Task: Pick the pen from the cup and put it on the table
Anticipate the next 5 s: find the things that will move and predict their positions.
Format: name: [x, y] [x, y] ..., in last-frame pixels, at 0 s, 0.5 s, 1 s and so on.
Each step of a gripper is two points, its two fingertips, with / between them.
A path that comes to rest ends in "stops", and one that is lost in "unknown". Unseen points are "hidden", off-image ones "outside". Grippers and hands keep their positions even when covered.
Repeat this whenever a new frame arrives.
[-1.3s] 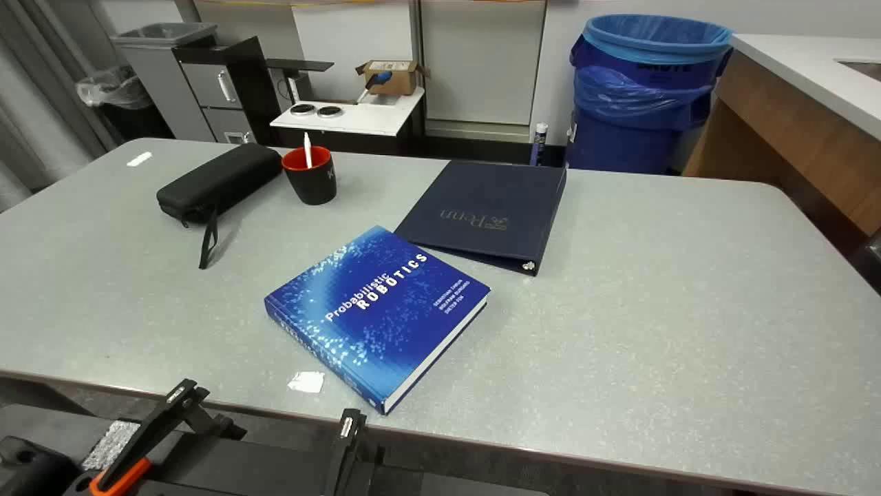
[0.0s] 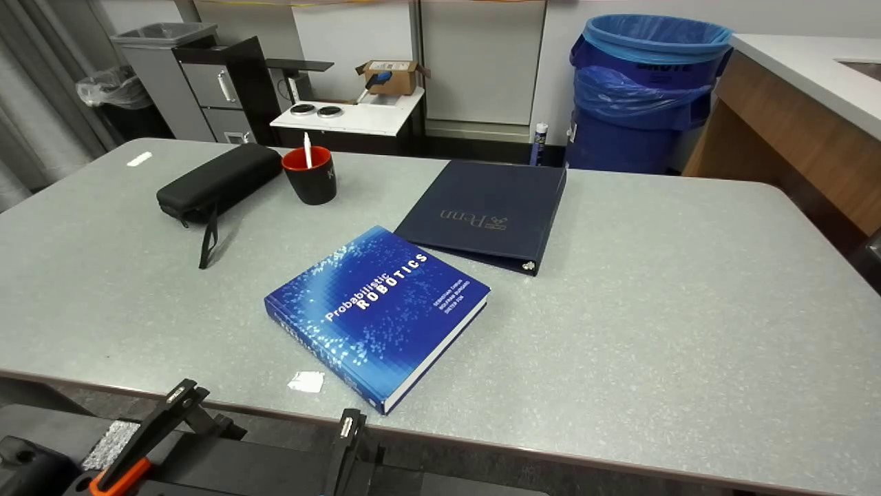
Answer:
white pen: [310, 164] [310, 164] [310, 164] [310, 164] [310, 164] [310, 164] [310, 164] [310, 164] [310, 163] [310, 158] [316, 128]
black two-finger gripper: outside outside [245, 40]/[314, 45] [252, 56]/[316, 61] [262, 84]/[319, 87] [273, 111]/[322, 113] [275, 134]/[324, 135] [283, 139]/[327, 139] [297, 136]/[323, 136] [310, 129]/[318, 131] [316, 98]/[325, 99]

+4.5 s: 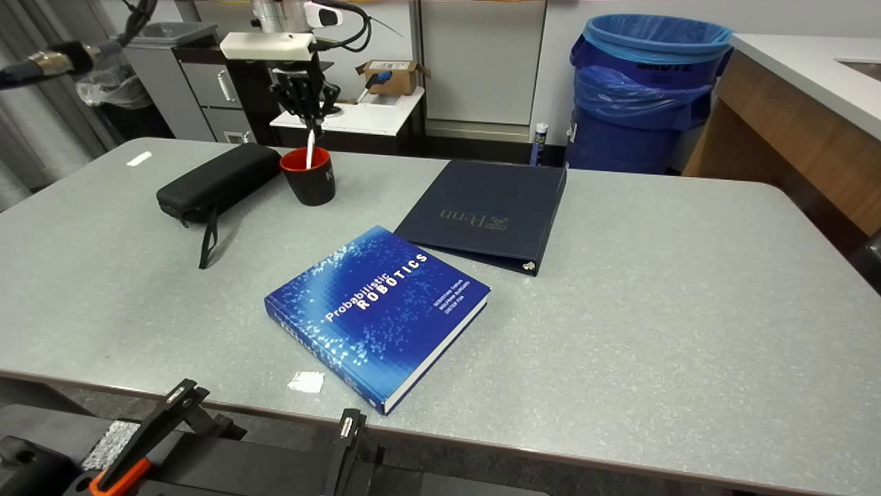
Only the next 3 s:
white pen: [310, 161] [316, 125] [325, 166] [337, 199] [358, 201] [373, 203] [398, 219]
black two-finger gripper: [310, 132]/[318, 134] [315, 95]/[324, 97] [330, 137]/[339, 139] [348, 172]/[356, 174] [370, 175]/[378, 177] [380, 172]/[392, 171] [379, 161]/[403, 160]

